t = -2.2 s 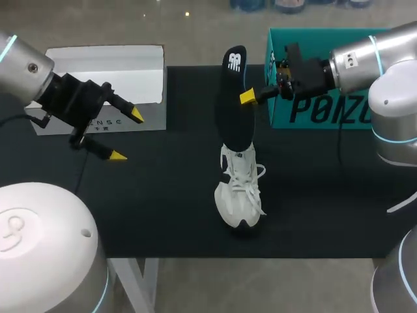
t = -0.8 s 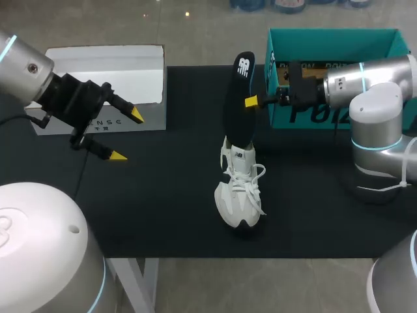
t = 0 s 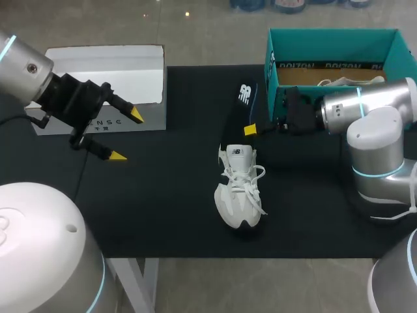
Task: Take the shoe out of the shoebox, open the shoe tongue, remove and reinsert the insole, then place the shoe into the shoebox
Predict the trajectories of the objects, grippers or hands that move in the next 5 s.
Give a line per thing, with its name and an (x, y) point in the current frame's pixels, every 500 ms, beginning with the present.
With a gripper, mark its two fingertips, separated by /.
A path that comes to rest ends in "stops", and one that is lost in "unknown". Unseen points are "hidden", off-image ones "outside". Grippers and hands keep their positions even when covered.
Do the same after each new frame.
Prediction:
black insole: (239, 130) (239, 140) (239, 141) (238, 143) (238, 152) (237, 157) (238, 167) (238, 172) (238, 173) (238, 182) (238, 181)
robot's right gripper: (245, 132)/(245, 132) (246, 144)/(246, 144) (240, 132)/(245, 133) (241, 136)/(241, 136) (239, 152)/(240, 152) (238, 135)/(241, 136) (239, 149)/(239, 149) (238, 150)/(242, 151) (238, 142)/(239, 142) (240, 158)/(240, 158) (237, 153)/(241, 154)

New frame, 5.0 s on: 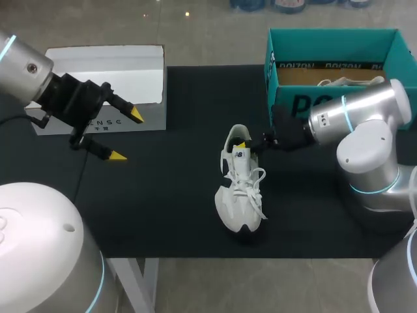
robot's right gripper: (237, 153)/(241, 154) (234, 133)/(249, 135) (234, 124)/(253, 129) (233, 124)/(259, 132) (226, 121)/(252, 126) (239, 137)/(242, 137) (242, 151)/(242, 151) (235, 155)/(235, 155) (243, 149)/(243, 149) (242, 162)/(242, 162) (240, 158)/(240, 158)

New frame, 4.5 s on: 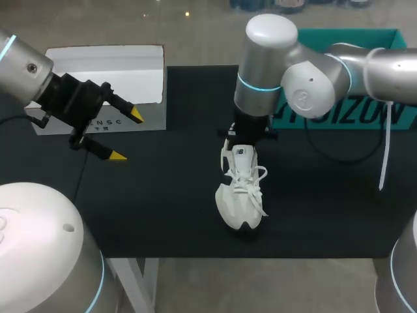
robot's right gripper: (242, 162)/(242, 162) (240, 158)/(240, 158) (236, 163)/(241, 163) (229, 164)/(243, 165) (224, 159)/(250, 159) (219, 154)/(252, 154) (221, 144)/(255, 141) (235, 160)/(254, 160) (243, 162)/(243, 162) (243, 147)/(245, 147) (234, 140)/(254, 130)

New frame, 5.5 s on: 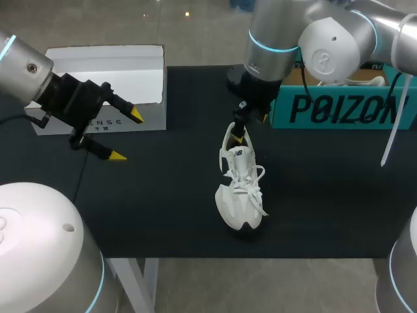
black insole: (239, 179) (239, 179) (239, 179) (239, 179) (239, 179) (239, 179) (241, 180) (244, 175) (257, 146) (292, 103) (297, 95)
white sneaker: (239, 179) (239, 179) (239, 179) (239, 179) (239, 179) (239, 179) (241, 179) (245, 173) (257, 142) (293, 99) (297, 91)
robot's right gripper: (238, 141)/(259, 124) (247, 138)/(253, 114) (247, 136)/(240, 112) (243, 133)/(236, 112) (241, 137)/(238, 115) (238, 143)/(236, 122) (238, 139)/(238, 126) (235, 133)/(235, 131) (247, 95)/(247, 93) (291, 43)/(291, 41) (294, 44)/(294, 42)

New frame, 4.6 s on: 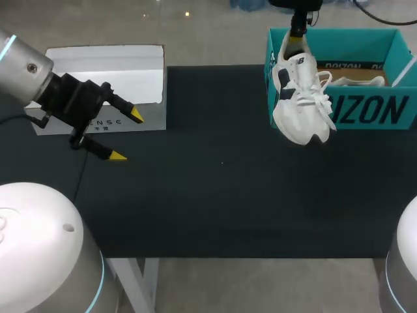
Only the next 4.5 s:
white sneaker: (300, 91) (296, 91) (315, 64) (328, 43) (330, 28) (343, 23) (348, 35) (347, 46) (343, 53) (339, 61)
robot's right gripper: (293, 42)/(293, 40) (295, 42)/(295, 40) (327, 17)/(329, 15) (370, 7)/(373, 6) (371, 7)/(374, 7) (395, 11)/(398, 11) (395, 23)/(398, 23) (394, 39)/(397, 39) (389, 42)/(391, 42) (384, 50)/(387, 51)

